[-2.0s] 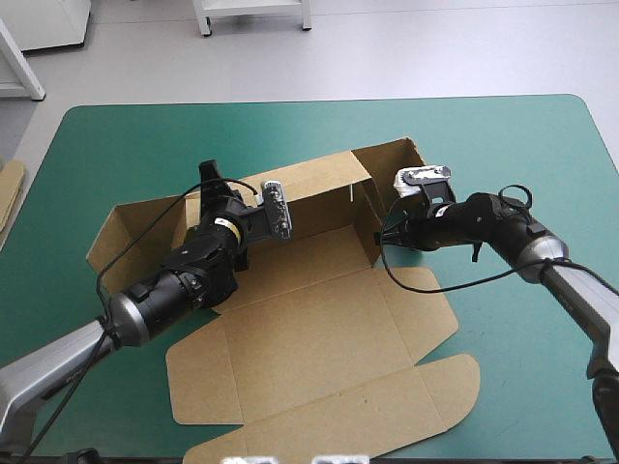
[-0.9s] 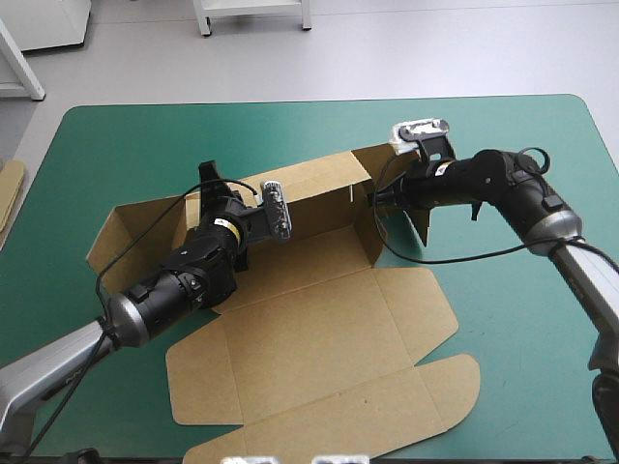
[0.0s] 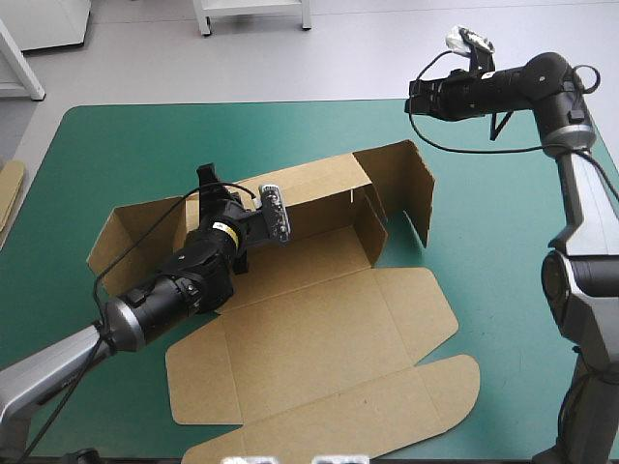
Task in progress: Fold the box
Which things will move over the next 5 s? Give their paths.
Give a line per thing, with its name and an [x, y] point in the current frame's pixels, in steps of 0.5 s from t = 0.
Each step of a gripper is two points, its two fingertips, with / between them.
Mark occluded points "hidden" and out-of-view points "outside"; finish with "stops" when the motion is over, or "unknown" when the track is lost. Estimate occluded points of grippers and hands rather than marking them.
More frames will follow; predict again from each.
right gripper: [408, 103]/[410, 112] [392, 135]/[394, 142] [392, 152]/[394, 160] [393, 168]/[395, 177] [392, 182]/[394, 194] [386, 192]/[389, 210] [380, 201]/[385, 225] [386, 200]/[389, 226] [400, 191]/[400, 215] [413, 182]/[411, 204] [397, 137]/[407, 152]

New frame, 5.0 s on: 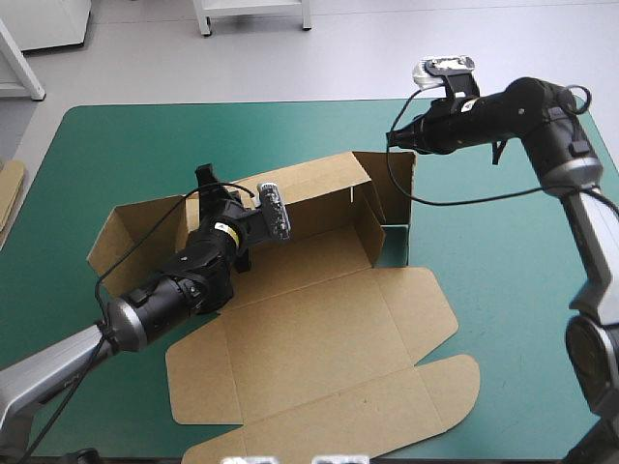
right gripper: [396, 134]/[407, 148] [383, 123]/[394, 138] [372, 149]/[385, 163] [370, 184]/[381, 199] [373, 213]/[378, 234] [369, 225]/[376, 253] [362, 225]/[374, 251] [349, 220]/[364, 248] [345, 210]/[361, 240] [348, 209]/[367, 234] [354, 215]/[370, 231]

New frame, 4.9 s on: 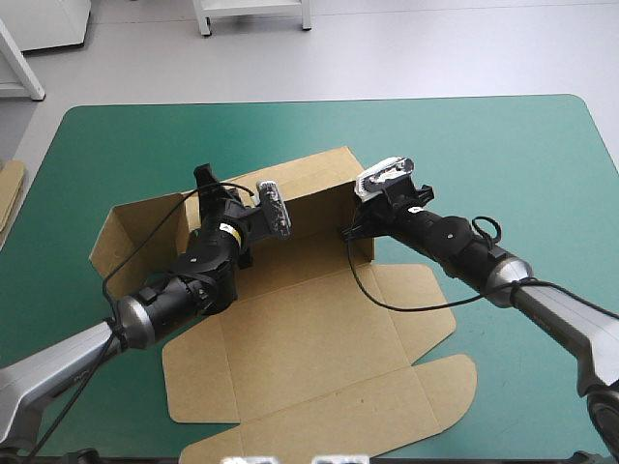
brown cardboard box: [289, 306] [293, 308] [296, 310] [293, 309] [284, 306] [300, 302] [330, 314] [347, 318] [345, 318] [347, 307] [347, 300]
left gripper: [203, 226]/[230, 255] [202, 233]/[236, 270] [201, 239]/[241, 284] [198, 235]/[248, 289] [195, 224]/[254, 288] [138, 184]/[231, 243] [116, 171]/[158, 201] [120, 167]/[123, 176] stops
right gripper: [355, 215]/[370, 230] [351, 218]/[367, 232] [348, 221]/[363, 235] [344, 218]/[360, 231] [341, 212]/[356, 223] [362, 208]/[373, 216] [403, 222]/[415, 230] [434, 219]/[447, 227] [422, 212]/[436, 216] [408, 189]/[424, 193] [405, 188]/[422, 194]

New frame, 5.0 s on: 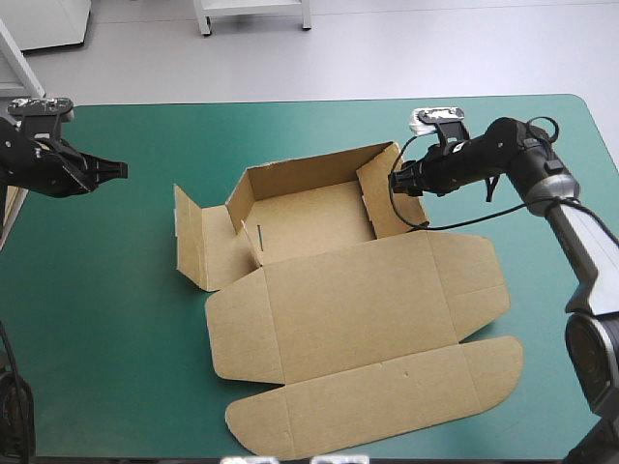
brown cardboard box: [347, 300] [347, 300] [347, 300] [347, 300] [347, 300] [345, 301] [357, 284] [383, 232] [372, 200] [343, 204] [344, 208]
left gripper: [124, 166]/[126, 174] [125, 167]/[127, 174] [126, 167]/[128, 175] [128, 167]/[130, 175] [128, 168]/[130, 176] [129, 169]/[131, 176] [130, 169]/[132, 177] [151, 167]/[150, 180] [187, 159]/[184, 174] [213, 147]/[213, 158] [236, 142]/[236, 152]
right gripper: [405, 188]/[422, 194] [403, 191]/[420, 193] [400, 193]/[419, 192] [397, 195]/[418, 191] [390, 202]/[416, 196] [391, 204]/[413, 199] [411, 183]/[427, 181] [461, 131]/[478, 134] [494, 98]/[511, 104] [480, 95]/[497, 102] [467, 102]/[483, 108]

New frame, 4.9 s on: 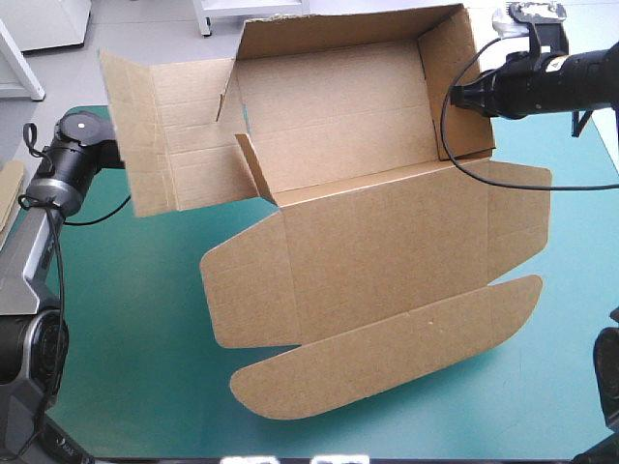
brown cardboard box: [338, 206] [364, 213] [371, 224] [372, 230] [372, 230] [373, 230] [363, 235] [342, 246] [342, 261] [355, 268] [355, 265]
left gripper: [233, 141]/[233, 152] [245, 144]/[245, 152] [251, 143]/[251, 151] [254, 145]/[254, 152] [260, 143]/[260, 151] [272, 140]/[272, 150] [274, 155]/[266, 168] [254, 162]/[241, 180] [246, 166]/[223, 186] [247, 175]/[224, 191] [234, 178]/[219, 188]
right gripper: [469, 100]/[486, 105] [458, 112]/[476, 117] [447, 122]/[465, 125] [439, 127]/[457, 129] [438, 128]/[456, 130] [438, 130]/[457, 132] [423, 139]/[441, 140] [399, 149]/[416, 150] [387, 157]/[403, 156] [390, 159]/[406, 157] [394, 158]/[410, 156]

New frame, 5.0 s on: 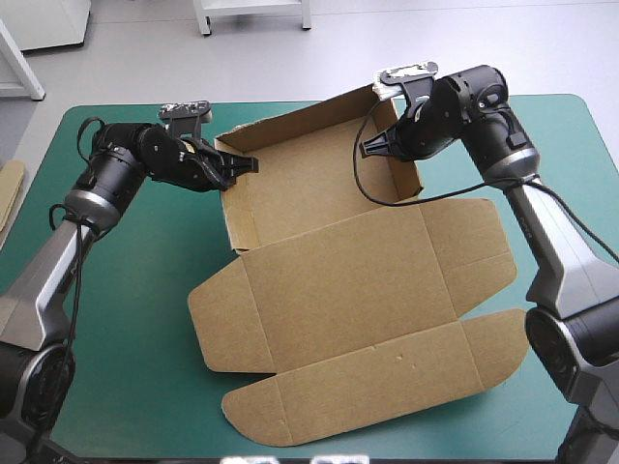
brown cardboard box: [355, 265] [326, 266] [312, 276] [309, 287] [309, 289] [311, 286] [313, 282] [315, 279] [315, 272] stops
left gripper: [234, 178]/[219, 188] [226, 170]/[211, 178] [226, 174]/[210, 179] [230, 186]/[215, 190] [232, 192]/[217, 196] [237, 190]/[216, 194] [244, 186]/[214, 190] [251, 182]/[212, 186] [253, 178]/[210, 181] [250, 159]/[214, 166] [237, 187]/[211, 205]
right gripper: [394, 158]/[410, 156] [382, 168]/[398, 167] [373, 182]/[389, 180] [369, 196]/[384, 194] [368, 200]/[382, 198] [365, 197]/[383, 194] [360, 193]/[385, 189] [356, 189]/[386, 184] [355, 180]/[387, 175] [361, 160]/[392, 156] [369, 156]/[400, 151]

